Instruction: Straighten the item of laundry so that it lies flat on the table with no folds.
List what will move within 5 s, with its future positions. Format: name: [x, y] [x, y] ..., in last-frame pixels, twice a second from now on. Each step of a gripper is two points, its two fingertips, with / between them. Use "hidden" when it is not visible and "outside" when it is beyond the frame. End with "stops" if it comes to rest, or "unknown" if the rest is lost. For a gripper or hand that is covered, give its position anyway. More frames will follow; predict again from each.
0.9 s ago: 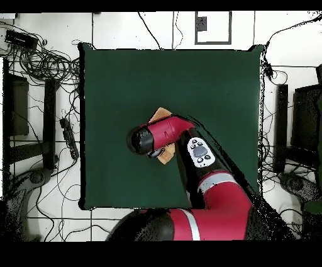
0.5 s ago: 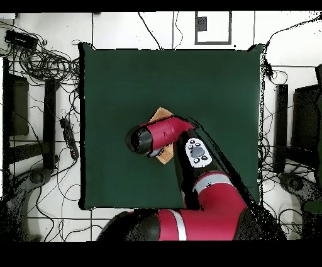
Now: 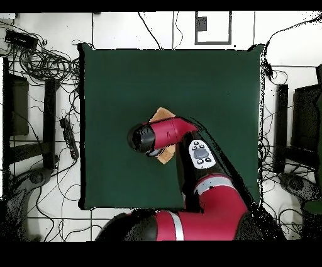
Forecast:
orange towel: [164, 136] [164, 135] [165, 133] [168, 133] [172, 137] [175, 137] [176, 134] [177, 131] [182, 132] [185, 133] [180, 132]
gripper: [151, 143]/[151, 143] [149, 140]/[149, 140] [157, 137]/[157, 137] [172, 136]/[172, 136] [186, 137]/[186, 137] [191, 137]/[191, 137] [189, 134]/[189, 134] [191, 133]/[191, 133] [192, 132]/[192, 132] [192, 131]/[192, 131] [186, 131]/[186, 131]

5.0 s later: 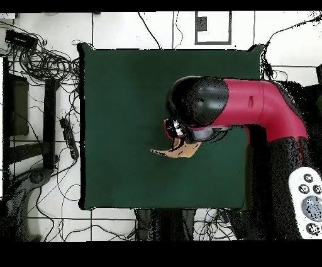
orange towel: [180, 132] [176, 132] [179, 133] [181, 131] [183, 128] [183, 127] [183, 127] [184, 125] [191, 116] [196, 107] [202, 103]
gripper: [188, 131]/[188, 131] [179, 131]/[179, 131] [179, 131]/[179, 131] [179, 131]/[179, 131] [176, 125]/[176, 125] [175, 119]/[175, 119] [179, 120]/[179, 120] [187, 116]/[187, 116] [198, 108]/[198, 108] [207, 100]/[207, 100] [214, 95]/[214, 95]

